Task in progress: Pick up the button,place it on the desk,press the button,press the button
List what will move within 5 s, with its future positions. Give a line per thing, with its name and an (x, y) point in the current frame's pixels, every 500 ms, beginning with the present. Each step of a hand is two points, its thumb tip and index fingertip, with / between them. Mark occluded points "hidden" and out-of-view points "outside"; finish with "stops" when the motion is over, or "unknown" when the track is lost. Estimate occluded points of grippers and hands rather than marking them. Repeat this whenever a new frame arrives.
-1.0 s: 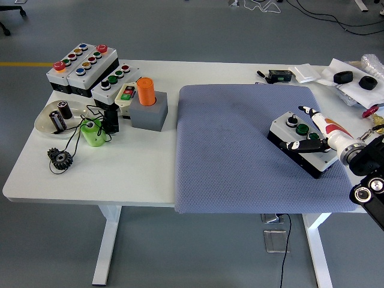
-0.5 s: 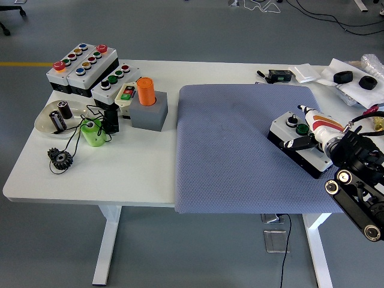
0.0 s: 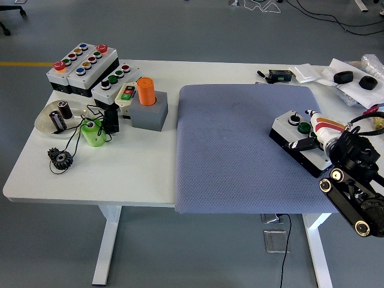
white push-button control box: (305, 143) (306, 143) (290, 132) (261, 151) (266, 154) (273, 155) stops
five-fingered robot hand: (286, 146)/(306, 112) (292, 151)/(307, 117) (280, 146)/(285, 107) (253, 170)/(240, 129) (257, 172)/(245, 134) (266, 172)/(253, 134) (271, 170)/(254, 129) (278, 153)/(266, 103) (299, 137)/(298, 119) (301, 146)/(300, 137) (298, 153)/(297, 143)

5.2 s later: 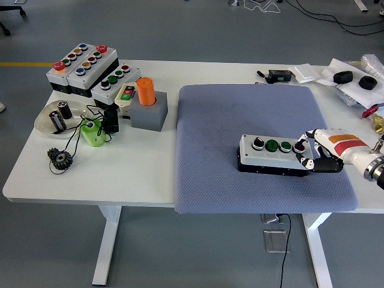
five-fingered robot hand: (297, 155)/(296, 146) (301, 146)/(299, 137) (299, 149)/(297, 139) (294, 147)/(292, 137) (287, 151)/(284, 143) (289, 147)/(286, 138) (305, 120)/(303, 110) (329, 102)/(326, 93) (359, 97)/(344, 85) (377, 97)/(352, 83) (375, 98)/(348, 84)

